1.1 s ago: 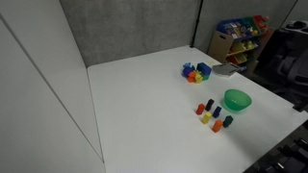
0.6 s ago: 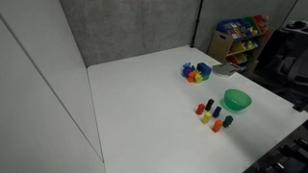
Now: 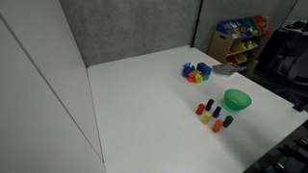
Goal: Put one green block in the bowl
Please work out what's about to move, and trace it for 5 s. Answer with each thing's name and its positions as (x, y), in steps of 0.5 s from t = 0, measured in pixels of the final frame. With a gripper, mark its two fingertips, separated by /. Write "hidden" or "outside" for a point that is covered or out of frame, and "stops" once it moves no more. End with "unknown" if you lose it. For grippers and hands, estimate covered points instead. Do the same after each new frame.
dark green block: (229, 119) (229, 119) (229, 119) (229, 119) (229, 119) (229, 119) (229, 119) (229, 119) (229, 117) (230, 116) (232, 107)
gripper: outside/(303, 42) (274, 50)/(266, 57) (264, 77)/(253, 84) (263, 93)/(252, 99) (259, 96)/(247, 102) (250, 106)/(238, 111) (242, 112)/(231, 118) (238, 115)/(225, 119) (234, 117)/(225, 120) (231, 118)/(227, 120) (236, 107)/(231, 108)

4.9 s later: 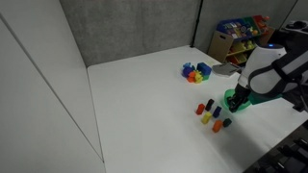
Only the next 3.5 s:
dark green block: (232, 109) (234, 95) (237, 96) (236, 100) (233, 102) stops
gripper: (235, 109)/(231, 110) (237, 95)/(233, 95) (240, 96)/(236, 97) (242, 100)/(235, 101) (247, 95)/(233, 97) (255, 88)/(241, 91) (272, 85)/(258, 89) (294, 62)/(282, 67)

